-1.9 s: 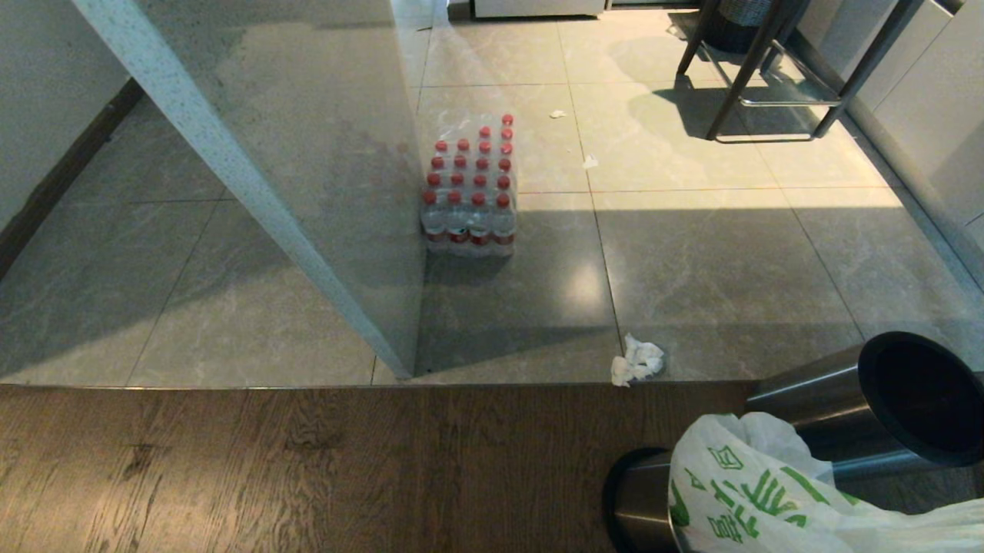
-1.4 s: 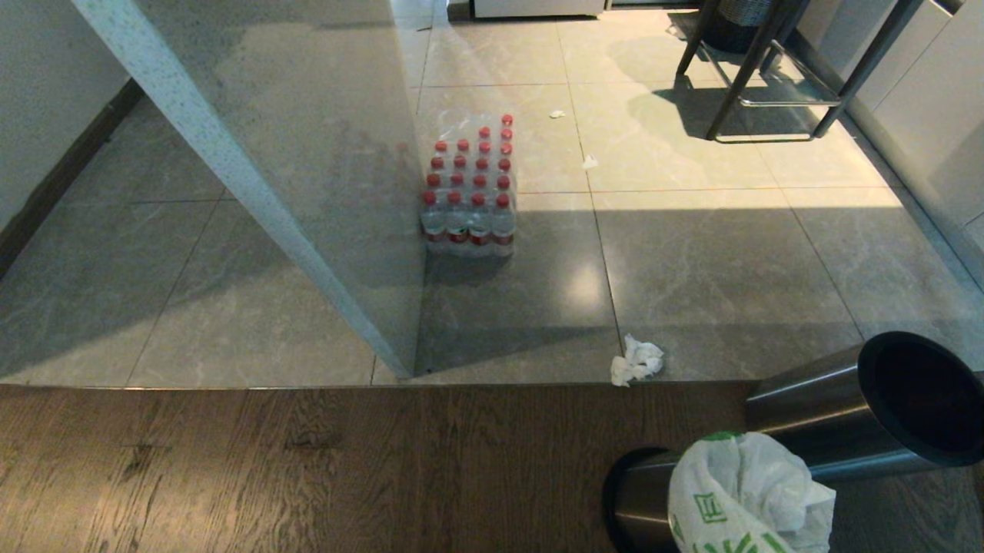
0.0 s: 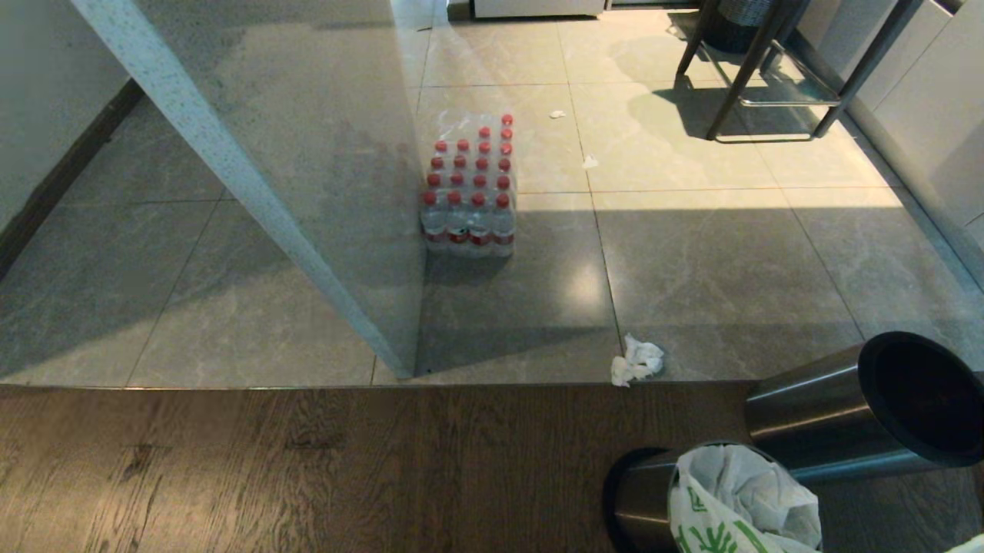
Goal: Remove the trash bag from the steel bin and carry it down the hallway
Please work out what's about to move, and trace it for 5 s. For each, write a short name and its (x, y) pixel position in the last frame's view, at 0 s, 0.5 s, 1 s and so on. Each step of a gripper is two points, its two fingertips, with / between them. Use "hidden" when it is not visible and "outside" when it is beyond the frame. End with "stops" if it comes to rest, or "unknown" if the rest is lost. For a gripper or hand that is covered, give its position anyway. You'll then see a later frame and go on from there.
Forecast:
robot's right gripper: outside outside outside outside outside outside/(954, 543) outside/(943, 549) outside/(924, 543) outside/(884, 519) outside/(885, 526) outside

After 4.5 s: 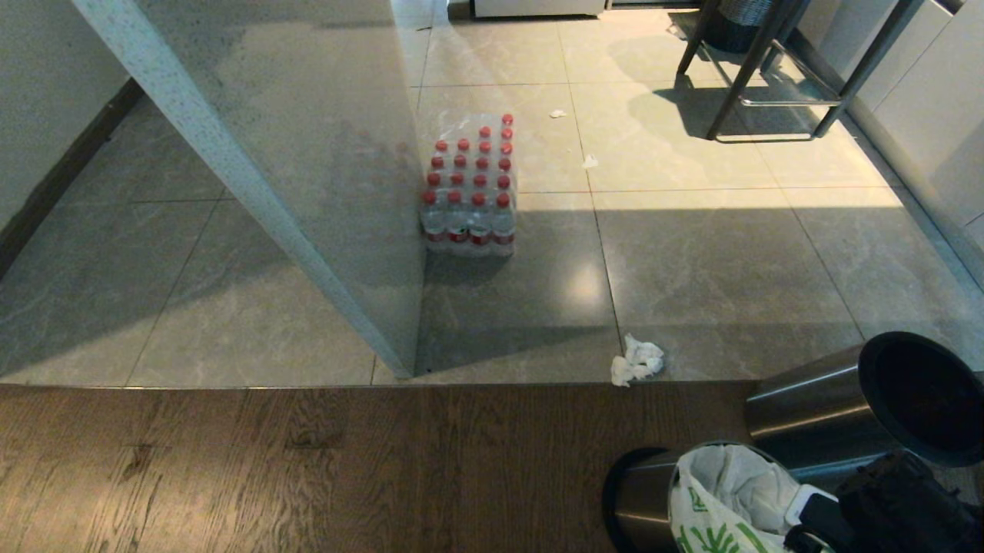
white plastic bag with green print: (746, 516) (750, 515) (781, 503) (812, 482) (836, 449) (846, 440) (861, 459) (850, 477) (837, 487) stops
steel bin with black base: (712, 515) (712, 515) (712, 515) (716, 505) (730, 480) (745, 474) (764, 490) stops
robot's right gripper: outside/(885, 524) outside (868, 529)/(869, 527) (929, 436)/(933, 435) (976, 389)/(980, 389) outside outside outside outside outside outside

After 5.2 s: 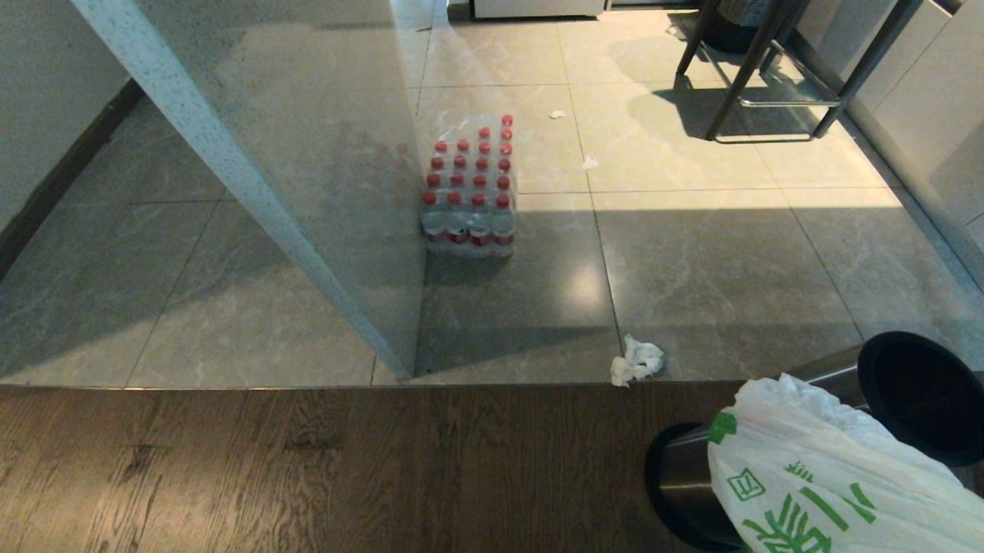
white plastic bag with green print: (839, 487) (839, 485) (839, 461) (836, 433) (836, 433) (835, 435) (819, 455) (815, 472) (821, 509) (852, 531) (877, 540)
steel bin with black base: (764, 490) (763, 487) (743, 438) (724, 392) (724, 392) (722, 395) (715, 415) (707, 436) (701, 453) (698, 466) (702, 473)

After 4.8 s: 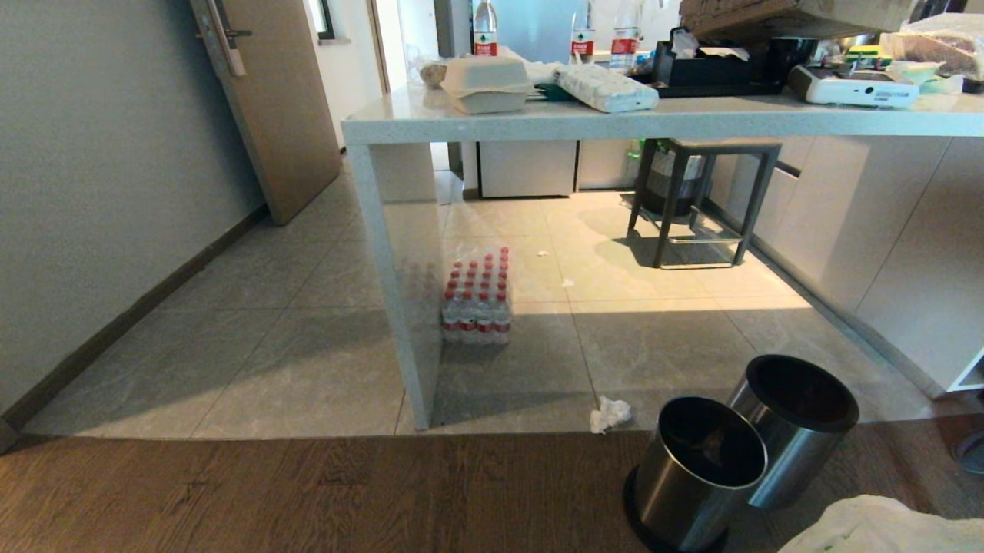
steel bin with black base: (696, 473) (710, 473) (729, 473) (774, 472) (819, 470) (863, 467) (905, 463) (943, 459) (975, 455) hidden hidden

